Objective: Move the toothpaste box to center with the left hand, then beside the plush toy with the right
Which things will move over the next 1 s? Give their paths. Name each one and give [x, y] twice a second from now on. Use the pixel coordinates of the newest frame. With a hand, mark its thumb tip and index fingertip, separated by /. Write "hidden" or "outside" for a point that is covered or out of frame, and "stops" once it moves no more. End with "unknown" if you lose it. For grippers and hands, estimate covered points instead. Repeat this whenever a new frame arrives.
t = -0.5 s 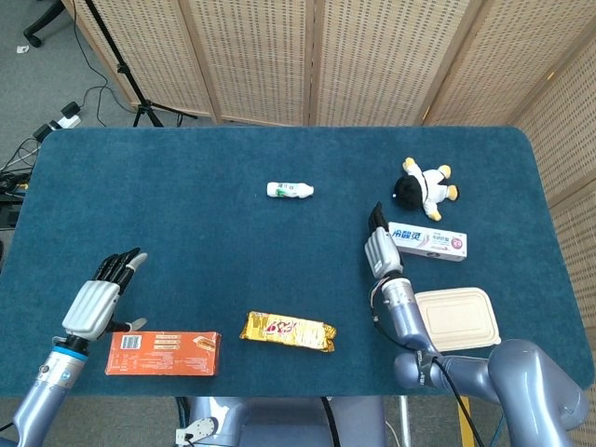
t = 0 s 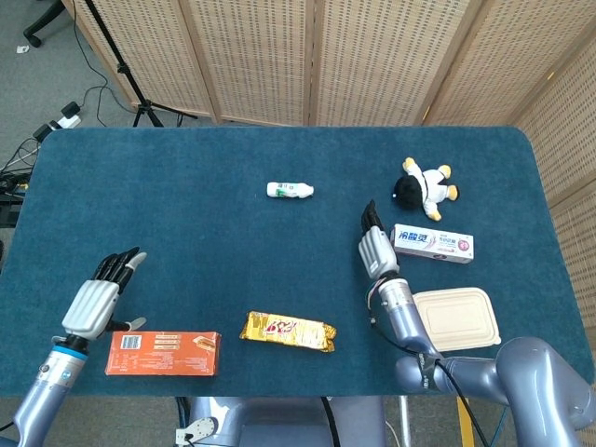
right robot hand: [366, 229]/[366, 210] [356, 223]/[359, 202] [413, 235]/[418, 213]

